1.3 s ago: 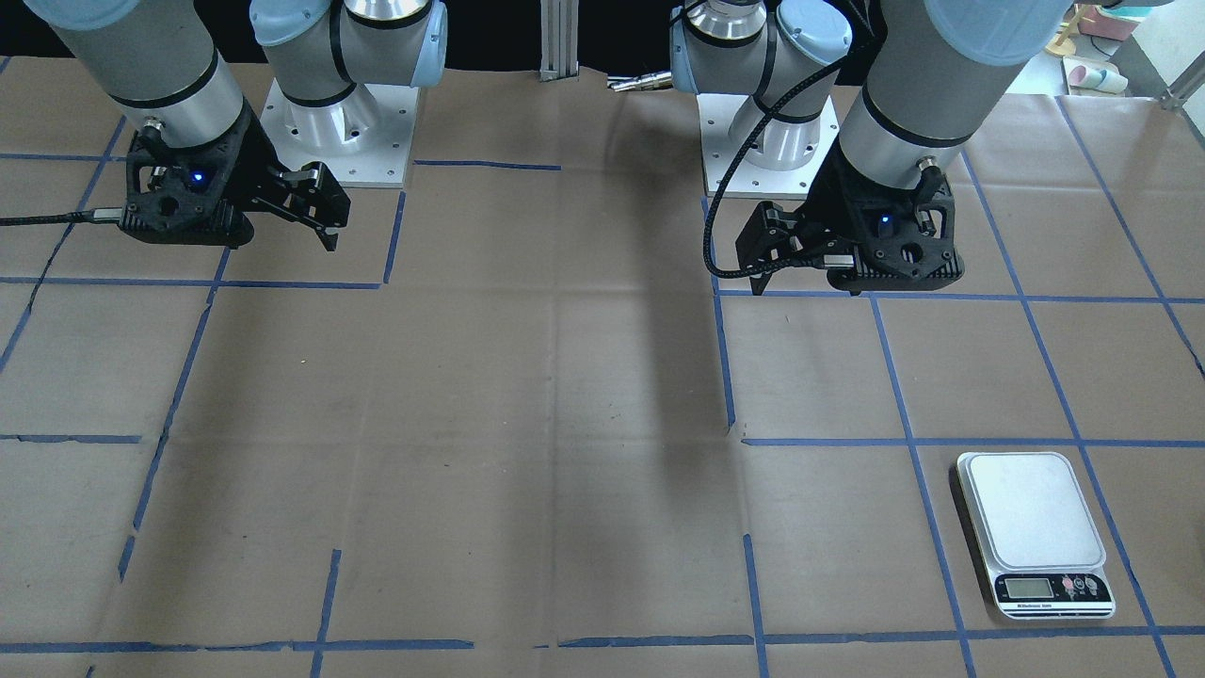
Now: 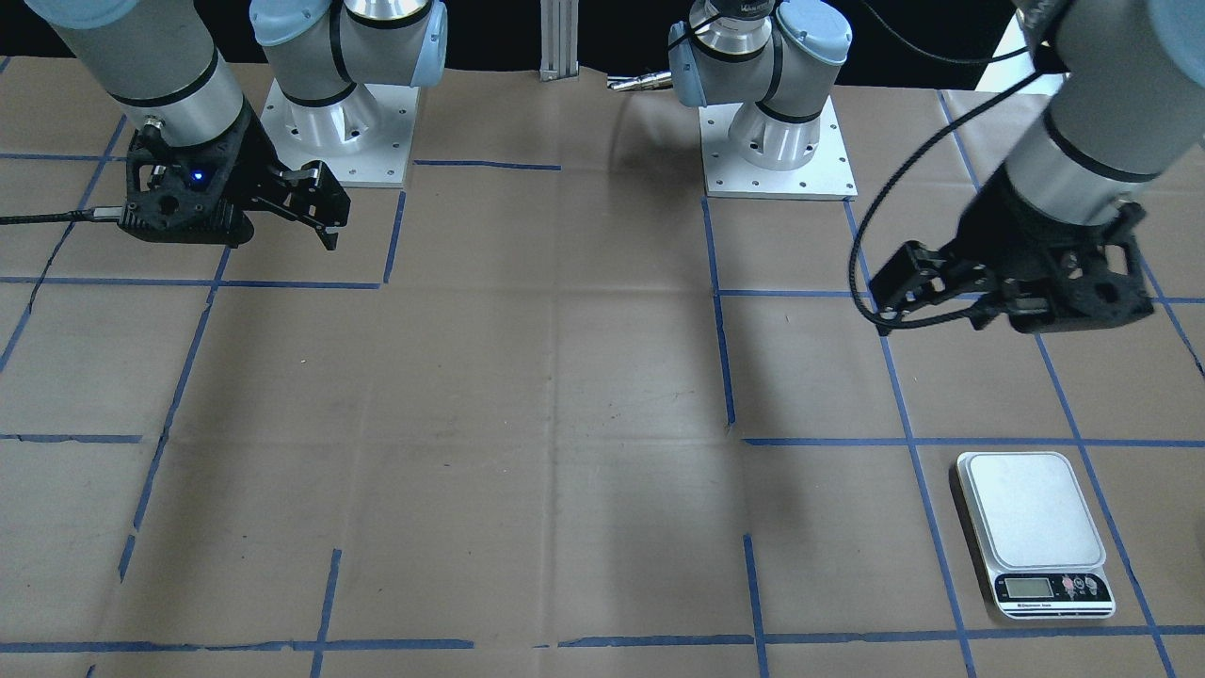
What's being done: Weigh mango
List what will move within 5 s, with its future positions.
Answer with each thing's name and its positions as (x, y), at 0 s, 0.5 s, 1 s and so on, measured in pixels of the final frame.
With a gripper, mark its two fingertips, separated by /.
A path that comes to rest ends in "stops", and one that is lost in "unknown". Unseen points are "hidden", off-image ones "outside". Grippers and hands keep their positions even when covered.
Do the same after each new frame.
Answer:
robot's left gripper: (1027, 343)/(942, 349) outside outside outside outside outside outside outside outside/(1201, 569) outside/(1198, 560) outside

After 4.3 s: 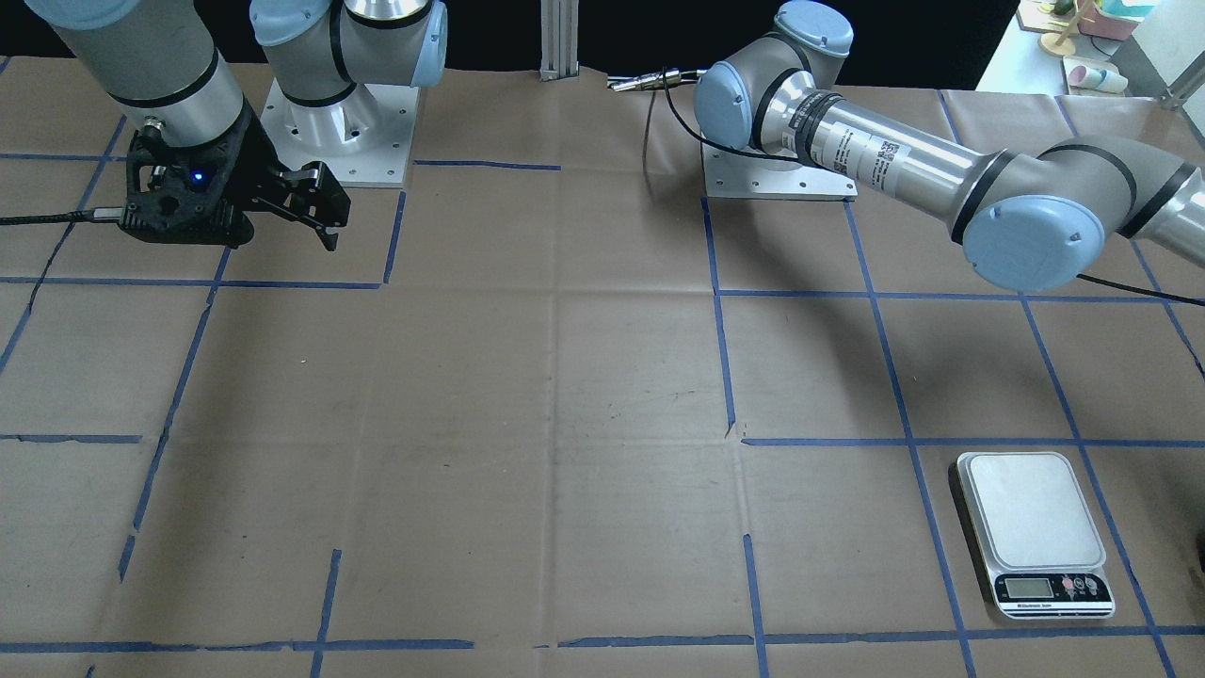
red-yellow mango: hidden hidden hidden hidden hidden hidden hidden (1111, 517) (1074, 522) (1061, 524) (1064, 524)
robot's left gripper: outside/(1197, 563) outside outside outside outside/(1186, 538) outside/(1173, 537) (1180, 516)/(1139, 522) (1094, 516)/(1052, 524) (1054, 513)/(1011, 521) (1098, 529)/(1036, 546) (1113, 449)/(1042, 467)

